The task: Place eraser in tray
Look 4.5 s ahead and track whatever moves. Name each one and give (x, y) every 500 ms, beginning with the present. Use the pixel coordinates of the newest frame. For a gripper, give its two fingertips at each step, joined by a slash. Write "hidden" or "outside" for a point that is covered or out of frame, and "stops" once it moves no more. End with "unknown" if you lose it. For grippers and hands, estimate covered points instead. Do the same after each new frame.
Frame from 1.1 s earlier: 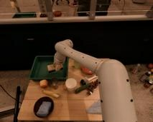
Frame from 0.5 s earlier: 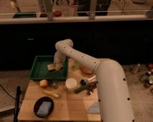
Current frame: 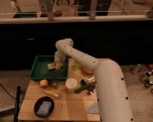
wooden block eraser: (55, 66) (55, 67) (53, 67) (52, 67) (52, 68) (51, 68) (52, 68) (52, 67) (52, 68) (52, 72)
robot's right gripper: (55, 68)/(55, 66) (54, 68)/(54, 67) (53, 68)/(53, 67) (53, 69)/(52, 68) (51, 69)/(50, 69) (52, 69)/(51, 69) (53, 70)/(51, 68) (57, 72)/(49, 66) (58, 72)/(47, 64) (58, 71)/(47, 63)

